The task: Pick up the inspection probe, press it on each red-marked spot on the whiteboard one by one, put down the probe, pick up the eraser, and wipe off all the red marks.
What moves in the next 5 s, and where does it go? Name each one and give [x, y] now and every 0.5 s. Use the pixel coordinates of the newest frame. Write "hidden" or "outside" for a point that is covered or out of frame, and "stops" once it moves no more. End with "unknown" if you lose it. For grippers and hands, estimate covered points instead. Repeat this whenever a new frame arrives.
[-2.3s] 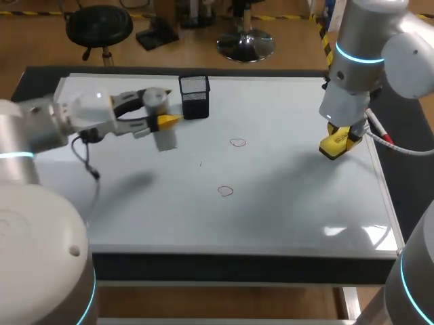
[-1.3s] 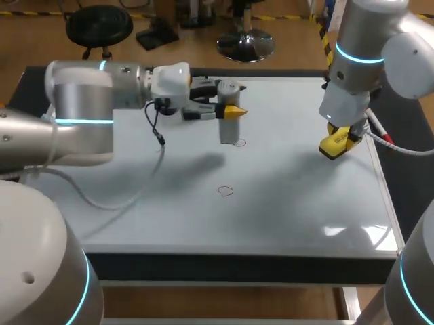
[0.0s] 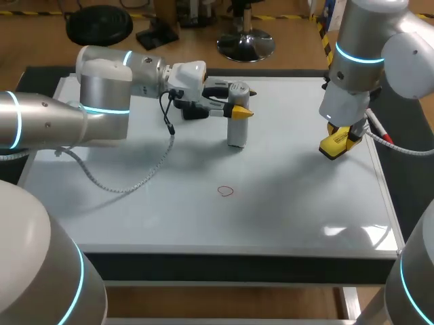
grey cylindrical inspection probe: [238, 114] [239, 115] [239, 115] [237, 114] [237, 98] [237, 75] [235, 58] [233, 48] [233, 45] stops
robot's left gripper: [250, 101] [251, 101] [250, 102] [249, 100] [249, 84] [250, 60] [247, 41] [247, 31] stops

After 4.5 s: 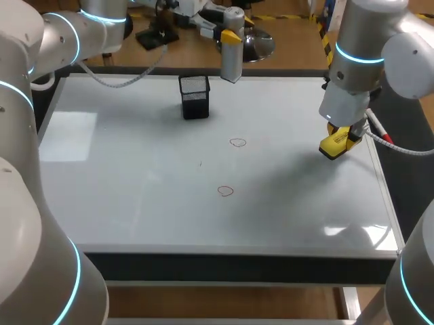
yellow whiteboard eraser: [338, 142] [337, 141] [307, 136] [266, 134] [234, 133] [226, 134] [230, 137] [233, 140] [248, 141] [272, 137] [299, 131]
robot's right gripper: [341, 141] [340, 140] [309, 133] [264, 132] [231, 129] [221, 131] [222, 136] [233, 138] [253, 140] [266, 135] [300, 125]

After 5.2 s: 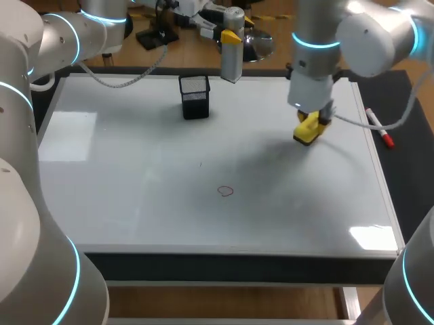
grey cylindrical inspection probe: [233, 45] [233, 45] [233, 45] [233, 46] [233, 56] [231, 71] [222, 95] [214, 119] [218, 140] [222, 155] [223, 159]
yellow whiteboard eraser: [310, 128] [329, 134] [333, 135] stops
robot's left gripper: [244, 29] [244, 29] [244, 29] [244, 29] [243, 41] [241, 56] [234, 79] [221, 110] [228, 135] [232, 148] [236, 154]
robot's right gripper: [314, 127] [332, 133] [336, 134] stops

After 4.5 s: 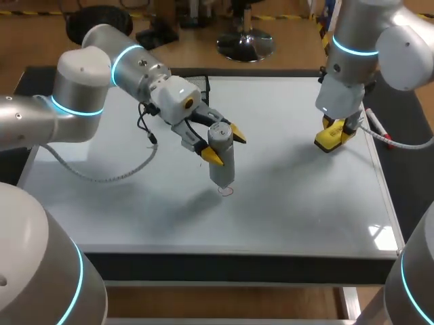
grey cylindrical inspection probe: [222, 155] [223, 159] [225, 163] [226, 165] [226, 165] [214, 155] [194, 138] [175, 122] [152, 109] [136, 106] [131, 106]
robot's left gripper: [232, 148] [236, 154] [237, 157] [236, 156] [236, 157] [236, 153] [217, 133] [187, 113] [161, 99] [143, 97] [138, 97]

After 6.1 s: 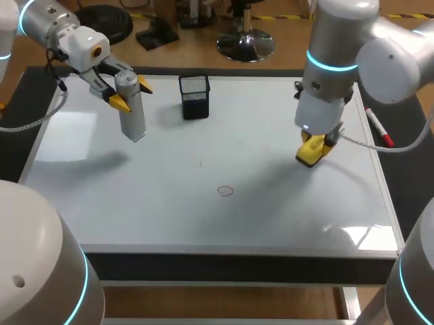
yellow whiteboard eraser: [313, 150] [284, 162] [255, 175] [225, 188] [221, 189] [216, 191] [221, 192] [240, 191] [252, 183] [256, 168] [258, 157]
robot's right gripper: [317, 147] [287, 167] [258, 178] [226, 182] [209, 185] [210, 188] [221, 188] [243, 187] [251, 182] [257, 165] [258, 165]

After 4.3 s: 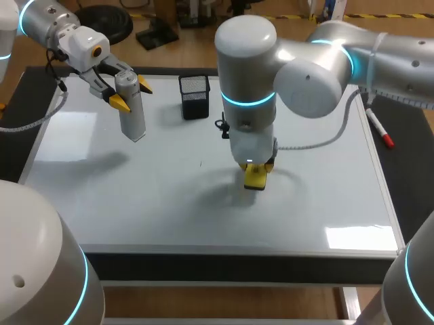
yellow whiteboard eraser: [256, 173] [257, 162] [259, 150] [259, 138] [253, 122] [248, 107] [245, 101] stops
robot's right gripper: [257, 168] [258, 165] [257, 159] [260, 131] [256, 108] [249, 100] [244, 101] [246, 103] [251, 101] [266, 92] [283, 75]

